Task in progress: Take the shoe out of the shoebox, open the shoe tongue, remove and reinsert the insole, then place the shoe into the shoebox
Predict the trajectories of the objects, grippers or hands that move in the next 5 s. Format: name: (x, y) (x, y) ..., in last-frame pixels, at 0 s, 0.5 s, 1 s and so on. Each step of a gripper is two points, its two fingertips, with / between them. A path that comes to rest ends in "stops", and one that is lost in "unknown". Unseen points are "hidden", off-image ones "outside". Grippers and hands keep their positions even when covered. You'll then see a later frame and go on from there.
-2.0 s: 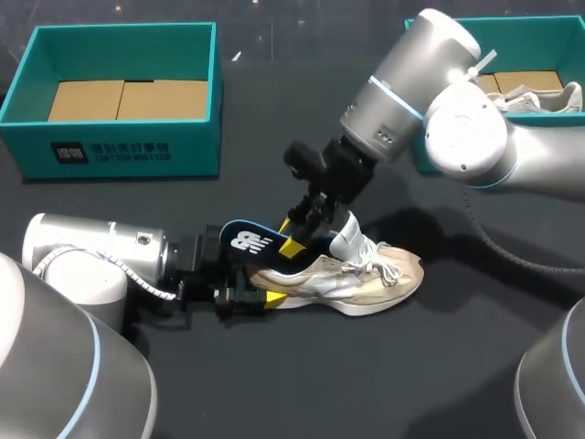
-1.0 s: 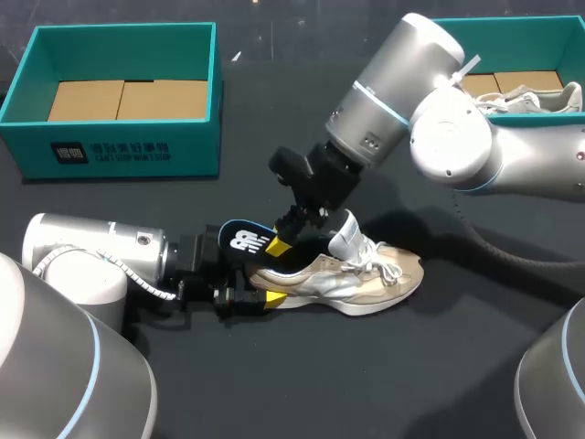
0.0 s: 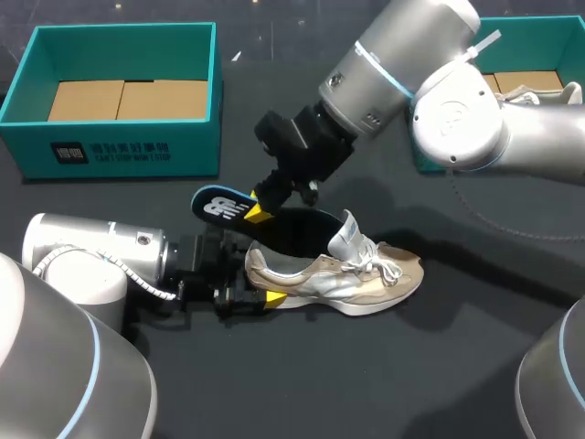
black and blue insole: (272, 225) (273, 187) (274, 148) (297, 165) (321, 171) (334, 190) (346, 200) (353, 211) (356, 214) stops
robot's left gripper: (284, 259)/(285, 296) (284, 259)/(285, 296) (284, 259)/(285, 296) (284, 259)/(285, 296) (284, 259)/(285, 296) (284, 259)/(285, 296) (284, 259)/(285, 296) (284, 259)/(285, 296) (283, 259)/(285, 297) (276, 260)/(276, 300) (268, 255)/(268, 297)
robot's right gripper: (247, 220)/(246, 218) (247, 159)/(246, 156) (254, 141)/(253, 139) (282, 156)/(281, 153) (310, 155)/(310, 153) (322, 172)/(321, 170) (335, 180)/(334, 179) (338, 190)/(338, 188) (342, 191)/(342, 190) stops

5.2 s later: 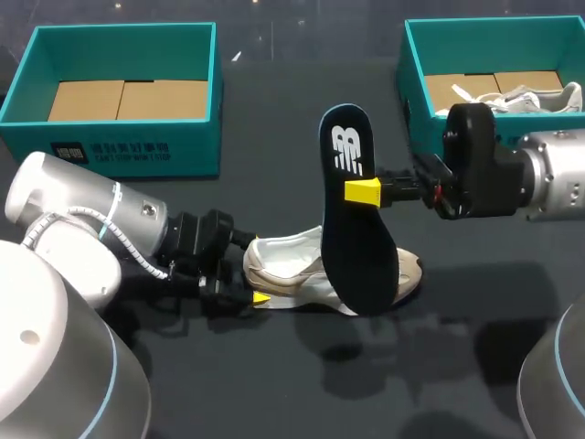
beige and white sneaker: (333, 273) (333, 273) (333, 273) (333, 273) (333, 273) (333, 273) (333, 273) (333, 273) (331, 271) (325, 266) (316, 268)
robot's left gripper: (267, 259)/(266, 300) (263, 256)/(258, 297) (266, 250)/(263, 291) (269, 251)/(267, 292) (272, 250)/(270, 291) (286, 223)/(285, 265) (310, 223)/(310, 255) (316, 247)/(317, 260) (317, 256)/(317, 257) (315, 246)/(315, 247) (315, 239)/(314, 240)

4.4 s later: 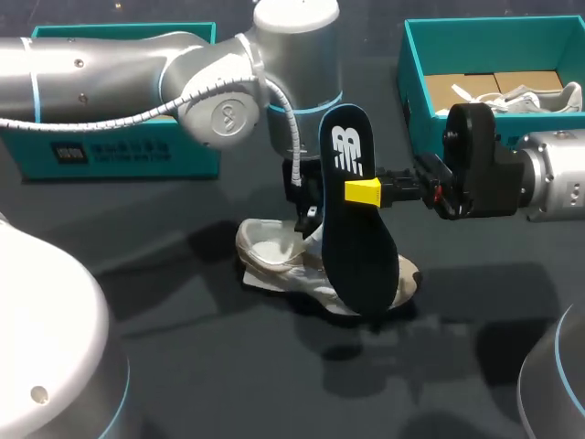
beige and white sneaker: (326, 266) (318, 268) (310, 270) (307, 266) (301, 264) (297, 269) (296, 274) (303, 275) stops
robot's left gripper: (316, 247)/(316, 248) (317, 241)/(317, 241) (308, 245)/(307, 246) (313, 243)/(312, 244) (312, 239)/(311, 240) (309, 252)/(308, 252) (309, 257)/(308, 257) (314, 259)/(312, 259) (320, 262)/(319, 262) (339, 256)/(313, 256) (355, 221)/(306, 226)

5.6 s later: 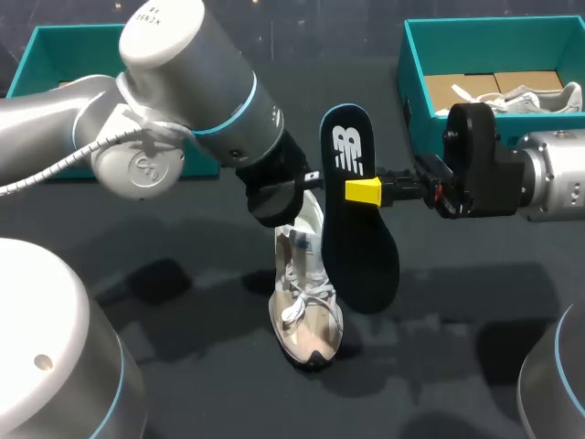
black and blue insole: (357, 214) (369, 185) (378, 153) (378, 122) (375, 124) (373, 130) (367, 132) (359, 136) (346, 142) (332, 146) (329, 148)
robot's left gripper: (343, 210)/(295, 221) (336, 170)/(296, 195) (323, 152)/(290, 183) (305, 132)/(283, 170) (300, 117)/(286, 161) (298, 117)/(286, 161) (303, 113)/(294, 159) (304, 112)/(296, 158) (315, 119)/(310, 155) (328, 129)/(325, 151) (328, 133)/(325, 150)
robot's right gripper: (344, 191)/(343, 190) (368, 143)/(367, 143) (367, 128)/(366, 127) (363, 90)/(362, 90) (365, 87)/(364, 89) (363, 90)/(363, 92) (349, 91)/(349, 93) (349, 100)/(349, 102) (336, 110)/(336, 112) (322, 115)/(322, 117) (320, 115)/(320, 117)

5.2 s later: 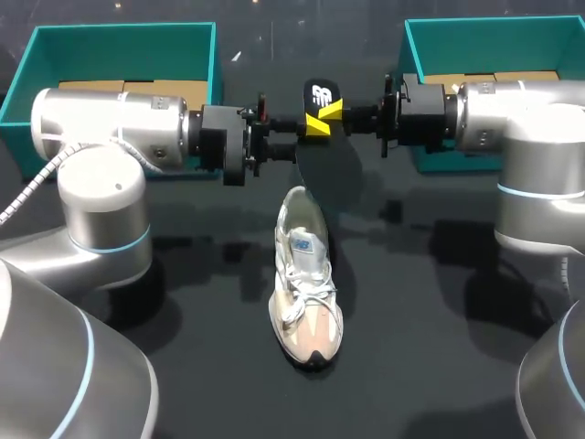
black and blue insole: (328, 148) (326, 149) (321, 151) (301, 154) (293, 149) (297, 132) (297, 131) (295, 123) (283, 112) (274, 119) (272, 126)
robot's left gripper: (329, 134)/(326, 149) (330, 141)/(330, 143) (323, 141)/(322, 144) (297, 147)/(296, 150) (290, 149)/(290, 152) (297, 142)/(297, 145) (298, 143)/(298, 146) (296, 135)/(296, 137) (286, 128)/(286, 130) (278, 128)/(278, 130) (275, 128)/(275, 128)
robot's right gripper: (318, 116)/(318, 118) (317, 117)/(317, 119) (319, 108)/(319, 126) (335, 105)/(334, 147) (340, 110)/(339, 152) (340, 110)/(338, 152) (339, 110)/(338, 152) (340, 110)/(338, 152) (340, 110)/(338, 152) (355, 115)/(354, 156) (370, 122)/(371, 163)

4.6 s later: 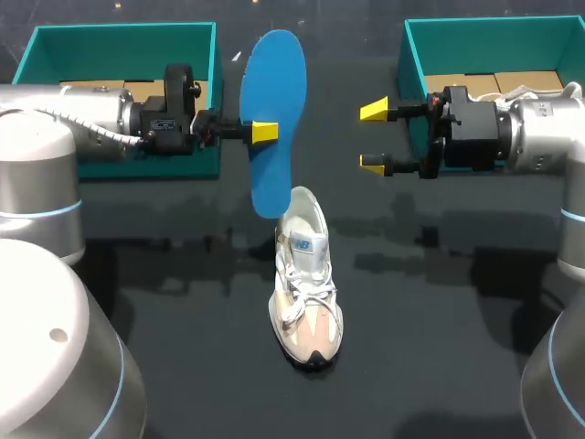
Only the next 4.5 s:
black and blue insole: (272, 120) (271, 127) (273, 136) (281, 142) (289, 145) (291, 148) stops
robot's left gripper: (277, 129)/(277, 130) (276, 128)/(276, 127) (278, 129)/(278, 128) (288, 129)/(288, 127) (295, 133)/(295, 131) stops
robot's right gripper: (359, 117)/(359, 158) (371, 122)/(373, 162) (378, 123)/(380, 163) (381, 125)/(384, 164) (380, 117)/(391, 155) (379, 99)/(401, 138) (372, 83)/(407, 121) (343, 74)/(394, 105) (297, 81)/(360, 99) (252, 104)/(319, 108)

